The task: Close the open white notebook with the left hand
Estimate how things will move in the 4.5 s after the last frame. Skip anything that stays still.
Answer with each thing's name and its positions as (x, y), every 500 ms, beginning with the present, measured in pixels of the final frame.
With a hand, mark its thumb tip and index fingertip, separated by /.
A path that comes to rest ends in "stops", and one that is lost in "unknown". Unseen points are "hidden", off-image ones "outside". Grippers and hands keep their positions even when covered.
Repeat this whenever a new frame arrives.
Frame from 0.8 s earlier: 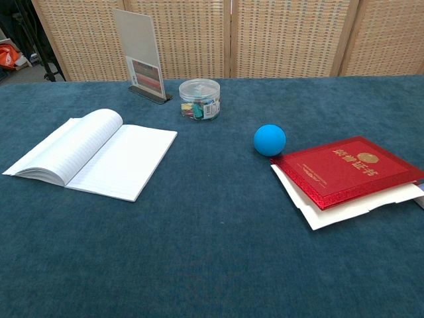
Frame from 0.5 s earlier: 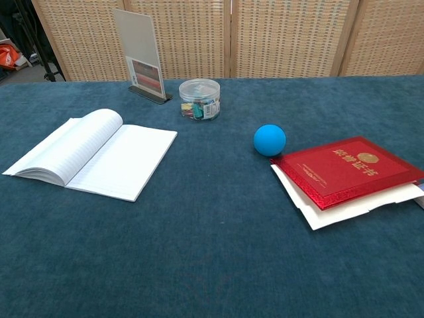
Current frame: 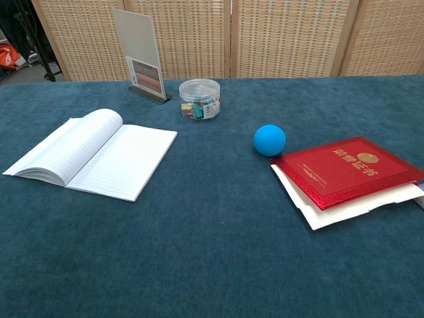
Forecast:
white notebook with yellow stripe: (94, 156) (94, 156) (94, 156) (94, 156) (94, 155) (97, 151) (104, 142) (121, 151) (125, 160) (125, 160)
left robot hand: outside outside (27, 179)/(47, 130) (29, 182)/(48, 134) (30, 176)/(50, 135) (30, 164)/(54, 129) (41, 149)/(77, 119) (85, 167)/(129, 152) (72, 159)/(119, 92) outside

